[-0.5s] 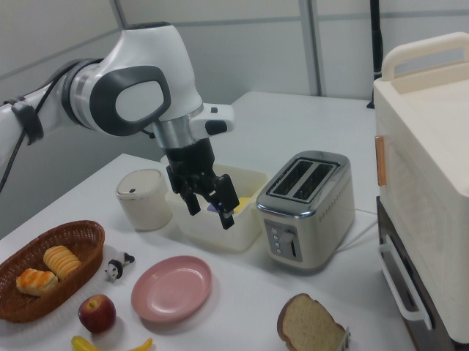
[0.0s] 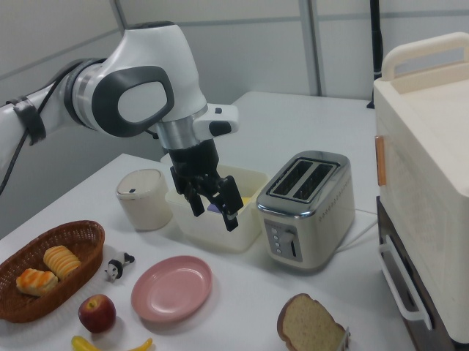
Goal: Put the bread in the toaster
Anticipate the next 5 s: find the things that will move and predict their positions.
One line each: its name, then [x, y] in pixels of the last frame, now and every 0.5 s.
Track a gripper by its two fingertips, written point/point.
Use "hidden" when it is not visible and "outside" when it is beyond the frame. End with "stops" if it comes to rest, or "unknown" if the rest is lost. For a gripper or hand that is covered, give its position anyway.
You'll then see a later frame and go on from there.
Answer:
slice of brown bread: [311, 333] [311, 333] [311, 333] [311, 333] [311, 333] [311, 333] [310, 319] [308, 296] [306, 272] [300, 215] [295, 174]
gripper: [233, 228]/[202, 214] [239, 229]/[208, 214] [229, 267]/[195, 253] [240, 306]/[204, 300] [278, 336]/[244, 330] [301, 347]/[275, 341] [300, 342]/[288, 340] [313, 319]/[303, 318] [299, 261]/[292, 261] [289, 192]/[283, 191] [288, 145]/[283, 144]

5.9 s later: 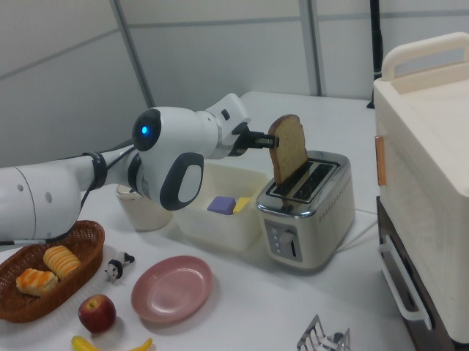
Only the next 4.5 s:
slice of brown bread: [289, 149] [292, 150] [291, 151] [289, 153] [287, 154] [287, 155] [288, 159] [289, 167] [292, 176] [293, 183]
gripper: [278, 142]/[272, 141] [283, 141]/[278, 141] [288, 142]/[283, 142] [284, 147]/[279, 147] [270, 149]/[265, 148] [272, 150]/[266, 149] [279, 158]/[274, 158] [275, 166]/[268, 166] [284, 169]/[257, 166] [275, 194]/[243, 188]

